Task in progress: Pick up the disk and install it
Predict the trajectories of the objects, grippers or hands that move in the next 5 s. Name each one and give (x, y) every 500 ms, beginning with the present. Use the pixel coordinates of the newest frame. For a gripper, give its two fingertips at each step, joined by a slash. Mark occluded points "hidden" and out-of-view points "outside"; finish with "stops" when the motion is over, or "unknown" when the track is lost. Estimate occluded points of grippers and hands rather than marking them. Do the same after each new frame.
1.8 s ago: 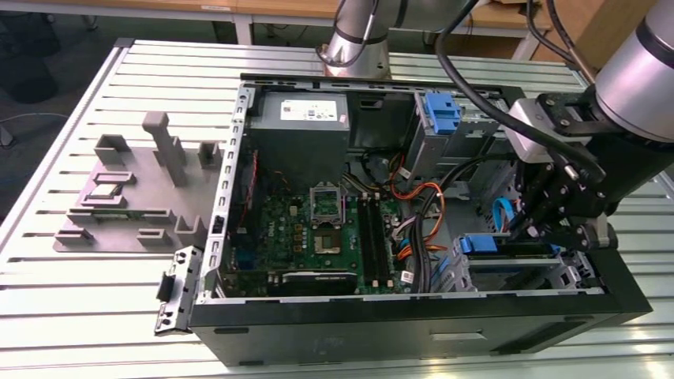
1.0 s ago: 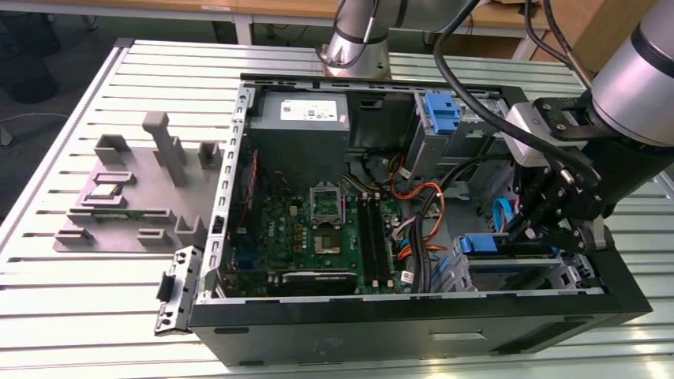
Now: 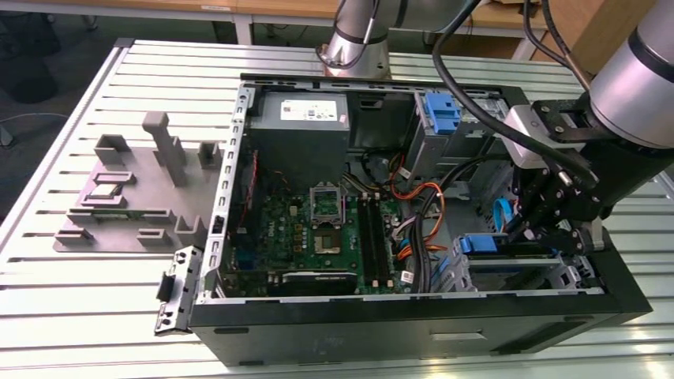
gripper: (515, 232)/(518, 237) (515, 232)/(517, 237) (514, 229)/(519, 240) (517, 225)/(522, 236) (523, 218)/(529, 229) (525, 216)/(531, 227) (526, 215)/(531, 227) (527, 214)/(532, 225) (527, 214)/(532, 225) (529, 214)/(535, 225) (535, 214)/(541, 225)

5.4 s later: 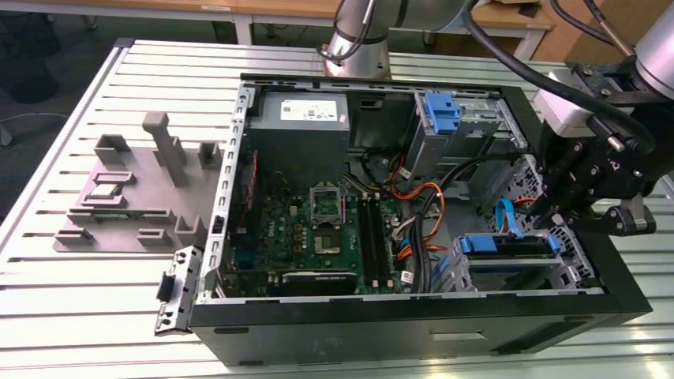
gripper: (537, 213)/(543, 224) (540, 211)/(546, 222) (541, 211)/(547, 222) (541, 210)/(547, 221) (541, 210)/(547, 221) (540, 208)/(548, 222) (538, 202)/(552, 228) (534, 194)/(550, 224) (535, 188)/(551, 217) (542, 187)/(558, 216) (547, 189)/(563, 218)

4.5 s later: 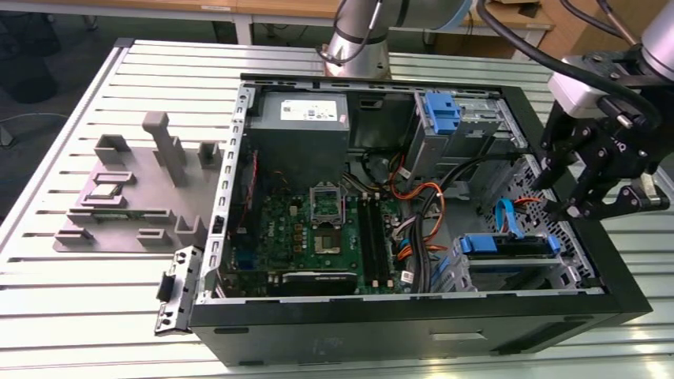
gripper: (542, 187)/(558, 216) (547, 189)/(563, 218) (543, 193)/(559, 222) (542, 194)/(558, 223) (542, 195)/(558, 223) (543, 195)/(558, 223) (546, 204)/(553, 215) (547, 205)/(552, 214) (540, 205)/(545, 214) (539, 209)/(544, 219) (542, 218)/(548, 227)

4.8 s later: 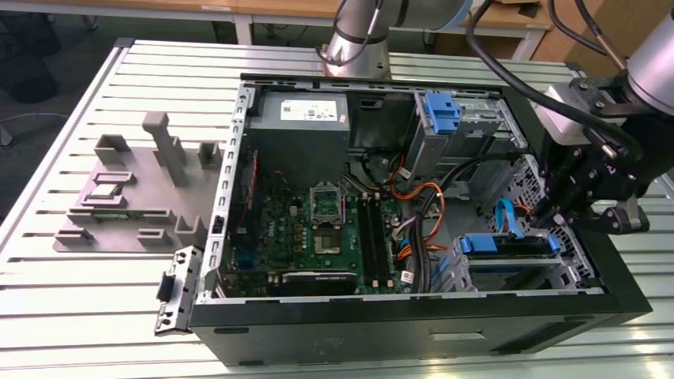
gripper: (541, 214)/(546, 224) (541, 220)/(547, 229) (539, 220)/(544, 230) (538, 221)/(543, 230) (538, 221)/(543, 231) (538, 221)/(543, 230) (539, 223)/(542, 228) (539, 225)/(541, 230) (537, 228)/(539, 232) stops

